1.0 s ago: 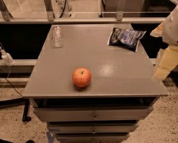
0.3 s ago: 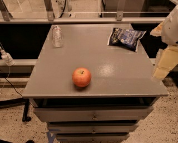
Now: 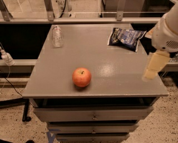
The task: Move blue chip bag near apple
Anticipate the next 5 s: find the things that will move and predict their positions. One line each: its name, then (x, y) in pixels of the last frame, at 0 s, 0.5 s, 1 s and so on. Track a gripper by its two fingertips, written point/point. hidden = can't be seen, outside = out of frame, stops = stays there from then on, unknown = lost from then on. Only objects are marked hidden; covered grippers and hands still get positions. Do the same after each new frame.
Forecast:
blue chip bag: (126, 39) (126, 39) (126, 39) (124, 38) (123, 38) (122, 37) (123, 37) (123, 38) (116, 42) (104, 53) (96, 58)
robot gripper: (145, 80)/(145, 36) (134, 68)/(143, 31) (127, 56)/(140, 27) (125, 51)/(135, 31) (124, 47)/(130, 36) (124, 43)/(127, 39) (127, 42)/(130, 39) (129, 41)/(132, 37) (124, 45)/(126, 40) (111, 54)/(114, 49) (103, 59)/(107, 54)

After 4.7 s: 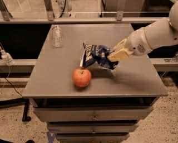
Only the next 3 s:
blue chip bag: (100, 56) (94, 59) (92, 60) (92, 60) (94, 59) (97, 58) (99, 58)
robot gripper: (107, 58)/(110, 52) (102, 60)/(105, 55) (100, 62)/(103, 57) (100, 63)/(103, 57) (102, 69)/(107, 55) (109, 76)/(113, 50) (121, 76)/(122, 46)

